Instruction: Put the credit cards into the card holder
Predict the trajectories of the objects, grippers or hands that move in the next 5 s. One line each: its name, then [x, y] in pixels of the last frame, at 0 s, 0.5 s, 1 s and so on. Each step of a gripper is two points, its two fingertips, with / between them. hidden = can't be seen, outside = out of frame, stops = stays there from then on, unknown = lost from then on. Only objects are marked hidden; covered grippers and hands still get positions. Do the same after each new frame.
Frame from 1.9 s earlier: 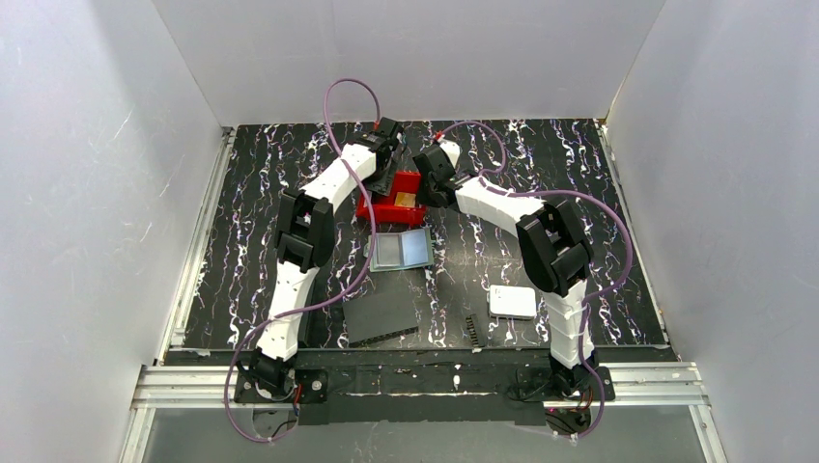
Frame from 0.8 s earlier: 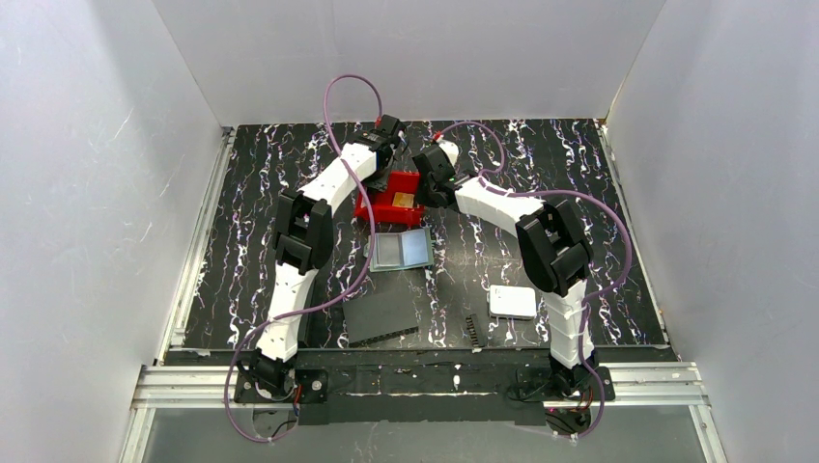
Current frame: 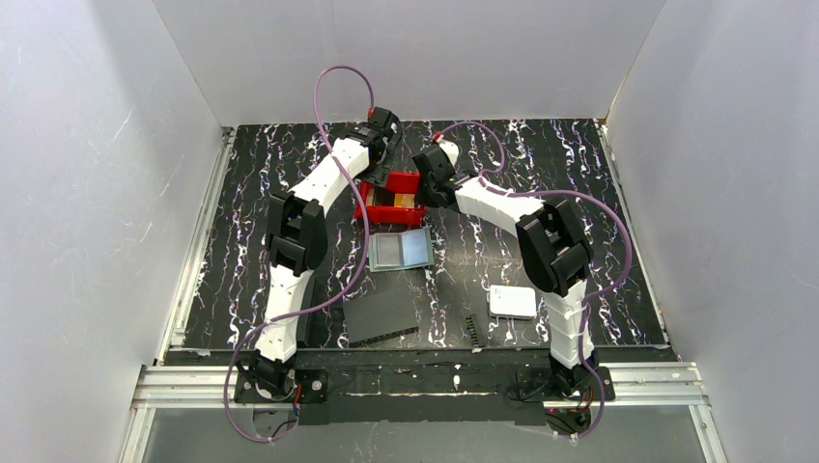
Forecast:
black credit card: [383, 197] [383, 197] hidden hidden [378, 194] [375, 190] [374, 190] [373, 190] [372, 186] [371, 169] [369, 164]
robot's left gripper: [347, 178]/[371, 185] [356, 191]/[389, 196] [355, 196]/[371, 200] [346, 192]/[375, 201] [350, 185]/[369, 190] [359, 187]/[367, 189] [361, 187]/[366, 189] [364, 187]/[365, 188] [365, 187]/[365, 187] [366, 180]/[366, 180] [369, 172]/[370, 172]

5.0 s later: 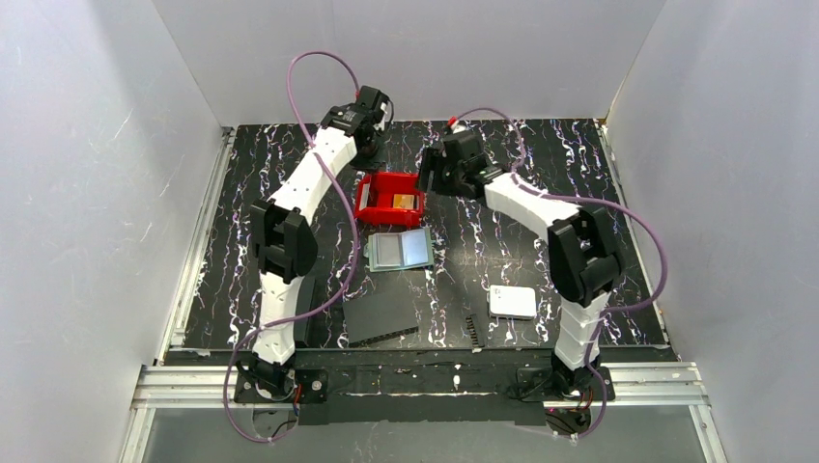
black credit card: [369, 164] [378, 157] [388, 151] [398, 149] [409, 215] [416, 260] [413, 261] [411, 258] [410, 248] stops
robot's left gripper: [370, 171]/[371, 171] [364, 133]/[365, 133] [372, 126]/[372, 125] [369, 139]/[375, 135] [373, 244]/[381, 239] [387, 250]/[391, 247] [384, 255]/[387, 253] [383, 255]/[384, 254] [383, 255]/[384, 255] [381, 256]/[384, 255] [370, 257]/[378, 253]
robot's right gripper: [416, 186]/[440, 189] [390, 163]/[406, 164] [389, 142]/[387, 146] [403, 163]/[403, 163] [417, 241]/[417, 241] [418, 262]/[418, 262] [415, 264]/[415, 264] [412, 258]/[412, 258] [407, 250]/[407, 250] [403, 252]/[403, 252] [407, 250]/[413, 251]

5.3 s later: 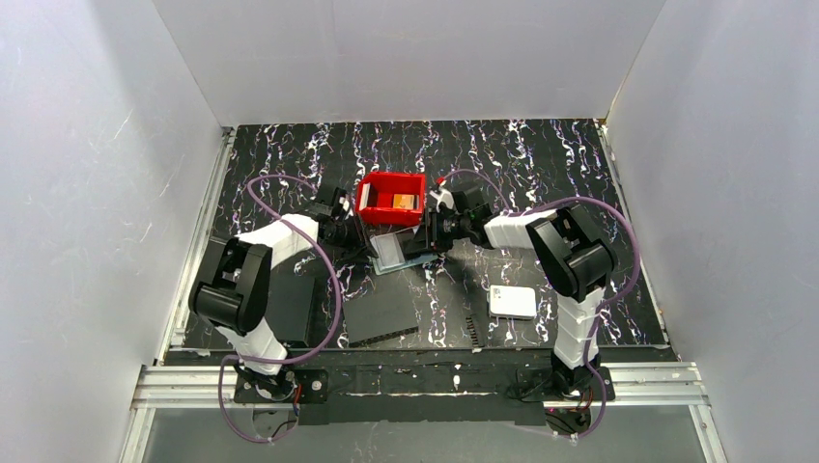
black credit card: [411, 243] [408, 244] [406, 247] [403, 249] [399, 252] [395, 255] stops
robot's left gripper: [370, 259]/[377, 255] [370, 257]/[374, 255] [371, 257]/[375, 255] [372, 257]/[376, 255] [371, 257]/[375, 255] [371, 257]/[374, 255] [360, 257]/[371, 252] [339, 189]/[368, 181] [345, 184]/[375, 185] [345, 192]/[371, 195] [347, 195]/[368, 198]
robot's right gripper: [407, 249]/[414, 251] [406, 249]/[408, 249] [398, 252]/[406, 251] [399, 252]/[408, 251] [392, 255]/[399, 254] [388, 257]/[396, 258] [392, 254]/[408, 255] [398, 238]/[415, 235] [407, 237]/[424, 236] stops

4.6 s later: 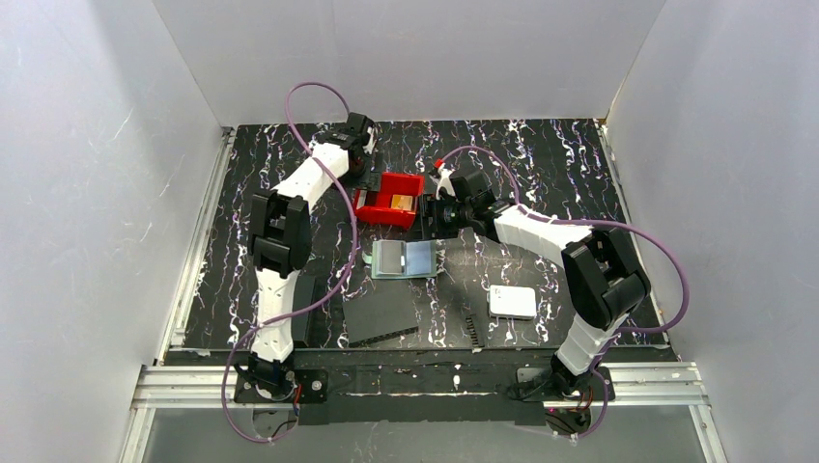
robot's left gripper: [345, 190]/[371, 193] [347, 195]/[369, 198] [346, 192]/[362, 194] [349, 188]/[359, 191] [354, 184]/[357, 185] [349, 182]/[362, 185] [345, 183]/[366, 188] [346, 190]/[363, 195] [349, 189]/[357, 192] stops
robot's right gripper: [406, 238]/[423, 237] [407, 241]/[423, 240] [405, 240]/[421, 239] [405, 240]/[420, 239] [405, 240]/[420, 239] [404, 240]/[420, 240] [405, 240]/[420, 240] [405, 243]/[421, 242] [405, 243]/[421, 242] [405, 243]/[421, 242] [400, 211]/[424, 216]

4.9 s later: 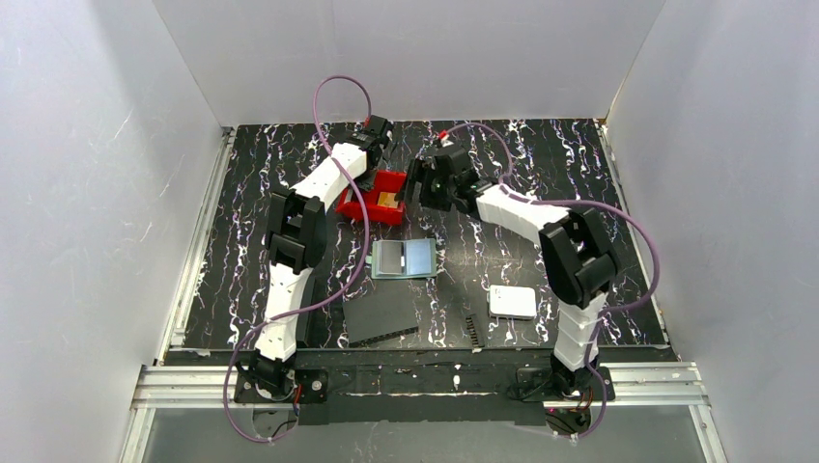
robot's left gripper: [347, 187]/[354, 189] [345, 186]/[353, 189] [343, 186]/[352, 189] [336, 185]/[359, 192] [334, 195]/[359, 201] [336, 195]/[352, 199] [335, 194]/[352, 199] [332, 196]/[357, 204] [336, 198]/[353, 204] [337, 191]/[349, 195] [341, 192]/[346, 194]
robot's right gripper: [398, 197]/[422, 203] [397, 194]/[419, 196] [405, 194]/[408, 194] stops

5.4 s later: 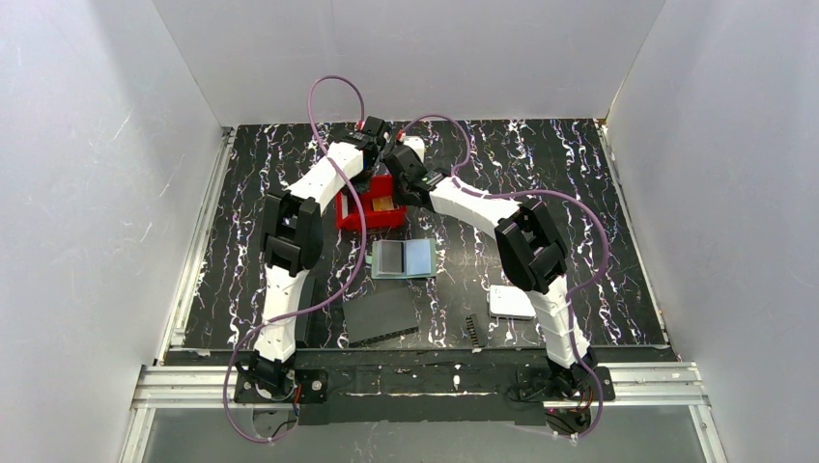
black credit card: hidden hidden hidden hidden [339, 189] [362, 186] [385, 184] [399, 201] [406, 206] [401, 225] [395, 250]
robot's left gripper: [342, 192]/[345, 193] [344, 193]/[345, 193] [346, 194]/[347, 194] [335, 186]/[336, 186] [337, 179]/[337, 179] [344, 149]/[344, 148] [379, 167]/[379, 167] [395, 185]/[395, 185] [403, 201]/[404, 199] [393, 232]/[394, 232] [393, 251]/[394, 251]
robot's right gripper: [403, 196]/[404, 196] [402, 196]/[404, 196] [403, 196]/[405, 196] [404, 195]/[406, 195] [407, 190]/[408, 190] [395, 182]/[417, 181] [404, 189]/[409, 190] [411, 204]/[411, 204] [415, 211]/[415, 211] [434, 225]/[437, 228] [425, 255]/[425, 255]

